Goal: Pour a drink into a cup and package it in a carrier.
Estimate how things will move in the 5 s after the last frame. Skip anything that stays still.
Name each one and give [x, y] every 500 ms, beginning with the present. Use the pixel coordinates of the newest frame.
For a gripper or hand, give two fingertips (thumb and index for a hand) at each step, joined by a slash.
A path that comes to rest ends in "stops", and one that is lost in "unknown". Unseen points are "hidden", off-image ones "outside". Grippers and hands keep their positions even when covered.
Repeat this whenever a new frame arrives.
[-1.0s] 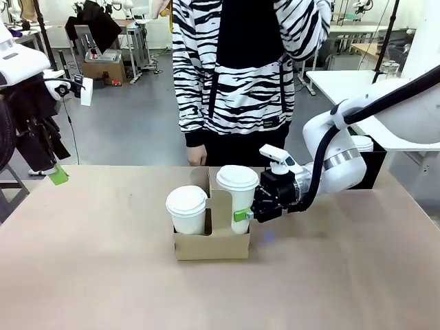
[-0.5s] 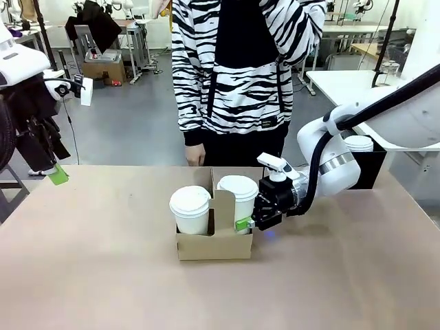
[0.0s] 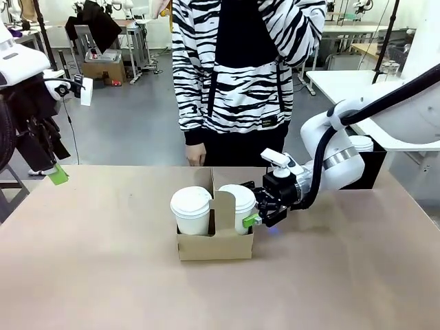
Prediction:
white lidded paper cup: [192, 217] [192, 217] [192, 217] [192, 217] [192, 217] [192, 217] [192, 217] [202, 191] [221, 162] [275, 124] [328, 101]
white lidded paper cup: [236, 215] [236, 215] [236, 215] [236, 215] [236, 215] [236, 215] [236, 215] [243, 190] [249, 169] hidden hidden
brown cardboard cup carrier: [214, 222] [214, 222] [214, 222] [214, 222] [214, 222] [214, 222] [214, 222] [222, 196] [237, 167] [282, 126] [325, 102]
hand on the left: [201, 164]/[196, 168] [201, 164]/[196, 168] [202, 163]/[197, 167] [203, 163]/[198, 167] [203, 164]/[198, 168] [215, 158]/[209, 162] [216, 175]/[205, 184] [227, 152]/[217, 158] [244, 128]/[237, 131] [287, 94]/[282, 98] [336, 75]/[331, 79]
hand on the right: outside outside [261, 122]/[261, 131] [292, 158]/[290, 166] [289, 160]/[289, 166] [286, 160]/[283, 165] [283, 155]/[278, 160] [272, 144]/[268, 149] [263, 136]/[261, 141] outside outside
robot's right gripper: [226, 204]/[245, 222] [252, 186]/[269, 206] [311, 155]/[314, 170] [367, 169]/[361, 181] [382, 174]/[375, 185] stops

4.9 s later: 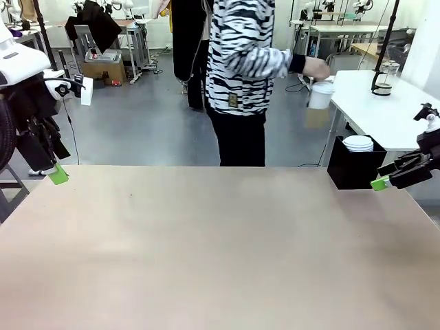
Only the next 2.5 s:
white lidded paper cup: [319, 102] [359, 95] [379, 89] hidden hidden hidden
white lidded paper cup: hidden [342, 91] [366, 86] [382, 84] [387, 83] [387, 83]
brown cardboard cup carrier: [319, 104] [349, 95] [375, 87] [390, 84] [394, 83] [394, 83]
hand on the left: [327, 76]/[322, 80] [366, 68]/[361, 72] [395, 58]/[392, 62] [413, 55]/[409, 60] [419, 56]/[413, 60] outside

